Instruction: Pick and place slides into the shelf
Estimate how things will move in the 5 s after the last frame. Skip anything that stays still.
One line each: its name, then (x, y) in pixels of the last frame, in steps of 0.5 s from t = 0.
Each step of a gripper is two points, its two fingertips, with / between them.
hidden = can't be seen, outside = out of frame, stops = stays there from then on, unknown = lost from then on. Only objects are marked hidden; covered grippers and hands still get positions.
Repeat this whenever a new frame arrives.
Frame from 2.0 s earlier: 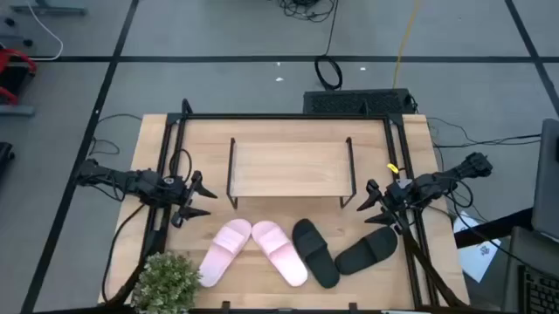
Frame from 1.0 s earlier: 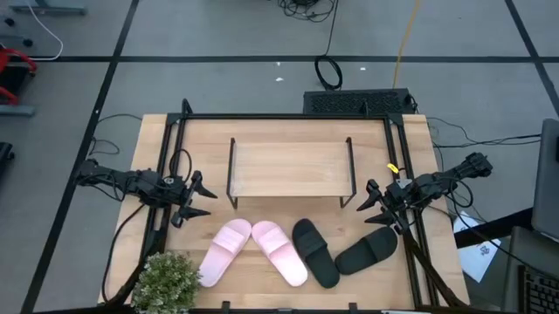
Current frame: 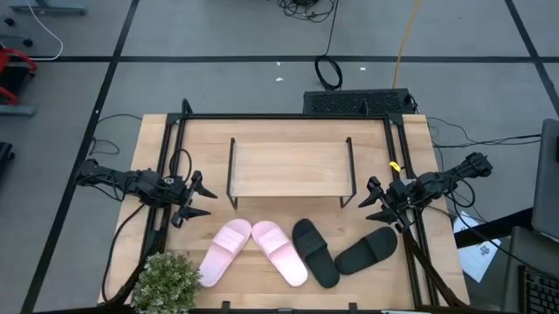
robot's left gripper: (217, 200)/(211, 215) (218, 195)/(212, 210) (210, 186)/(203, 202) (209, 185)/(201, 200) (224, 193)/(218, 211) (237, 214)/(236, 232) (232, 240)/(231, 257) (227, 240)/(226, 257) (223, 235)/(222, 250) (226, 232)/(225, 247) (229, 232)/(227, 247)
robot's right gripper: (366, 218)/(359, 207) (379, 210)/(371, 198) (380, 203)/(374, 191) (375, 195)/(371, 181) (368, 185)/(367, 173) stops

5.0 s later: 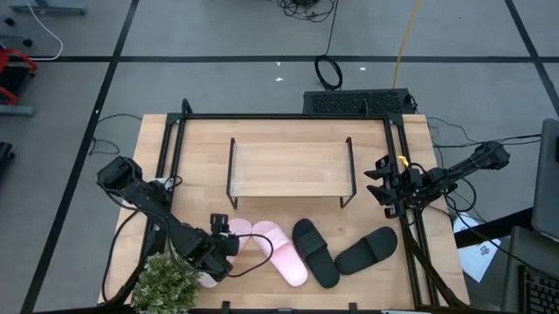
pink slide sandal: (224, 252) (225, 252) (227, 249) (235, 215) (257, 180) (267, 159) (259, 152) (253, 159) (251, 162) stops
robot's left gripper: (229, 232)/(227, 247) (228, 237)/(228, 243) (229, 234)/(229, 234) (237, 196)/(237, 196) (255, 154)/(255, 154) (269, 139)/(269, 139) (253, 133)/(253, 133) (249, 145)/(249, 145) (246, 149)/(246, 149) stops

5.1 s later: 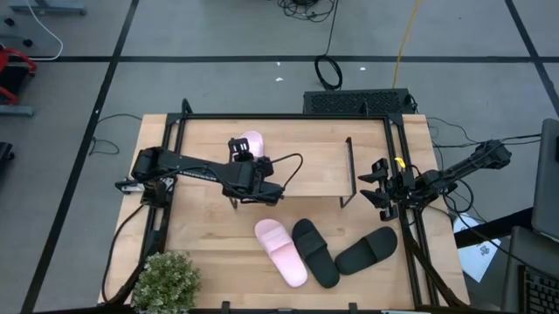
robot's left gripper: (245, 152)/(245, 152) (245, 153)/(245, 153) (245, 153)/(245, 154) (244, 155)/(244, 156) (243, 154)/(245, 160) (243, 156)/(245, 163) (244, 167)/(247, 176) (241, 179)/(244, 189) (233, 176)/(236, 187) (231, 184)/(234, 195) (231, 186)/(234, 197)
robot's right gripper: (361, 190)/(359, 178) (361, 190)/(359, 178) (361, 190)/(359, 178) (361, 190)/(359, 178) (361, 190)/(359, 178) (361, 190)/(359, 178) (364, 198)/(360, 185) (346, 226)/(341, 212) (295, 256)/(290, 243) (287, 262)/(283, 250) (285, 253)/(282, 241)

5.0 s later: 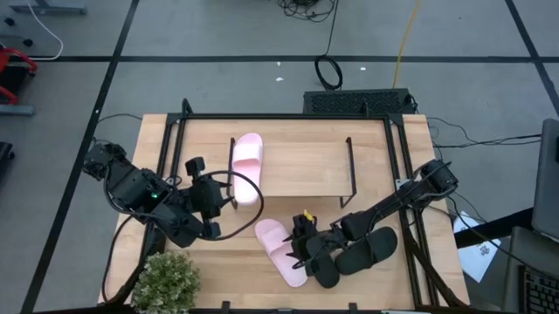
pink slide sandal: (281, 252) (281, 252) (281, 252) (281, 252) (280, 252) (276, 253) (272, 246) (267, 240) (276, 215) (280, 170) (278, 159)
robot's right gripper: (285, 253)/(282, 241) (284, 251)/(282, 239) (284, 251)/(282, 240) (281, 245)/(280, 234) (280, 239)/(280, 236) (271, 234)/(271, 233) (270, 224)/(270, 223) (273, 224)/(273, 224) (283, 201)/(283, 201) (288, 155)/(288, 155) (282, 151)/(282, 151)

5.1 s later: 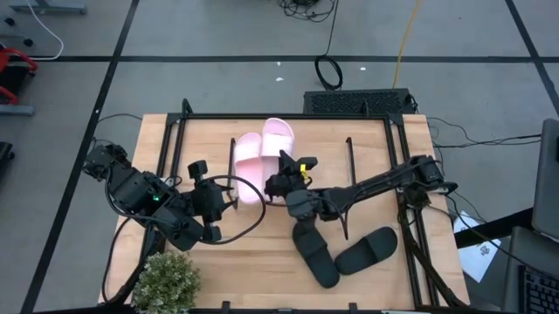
pink slide sandal: (277, 159) (279, 154) (279, 160) (279, 163) (278, 164) (277, 166) (277, 166) (277, 168) (274, 169) stops
robot's right gripper: (283, 148)/(283, 148) (286, 145)/(286, 145) (289, 148)/(289, 148) (285, 147)/(285, 147) (284, 148)/(284, 148) (282, 150)/(282, 150) (283, 150)/(283, 150) (282, 151)/(282, 151) (279, 156)/(279, 156) stops

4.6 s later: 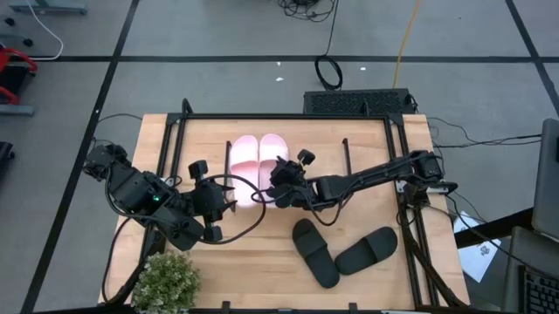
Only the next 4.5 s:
robot's left gripper: (234, 189)/(237, 200) (234, 189)/(237, 200) (234, 189)/(237, 200) (234, 189)/(236, 200) (234, 189)/(236, 200) (234, 189)/(236, 200) (234, 189)/(236, 201) (259, 226)/(258, 238) (287, 270)/(285, 281) (310, 278)/(308, 289)
robot's right gripper: (277, 156)/(277, 156) (275, 158)/(276, 157) (273, 160)/(277, 155) (270, 163)/(277, 154) (267, 167)/(274, 157) (278, 182)/(286, 171) (306, 265)/(306, 251) (320, 259)/(321, 246) (343, 255)/(345, 242) (360, 271)/(362, 258)

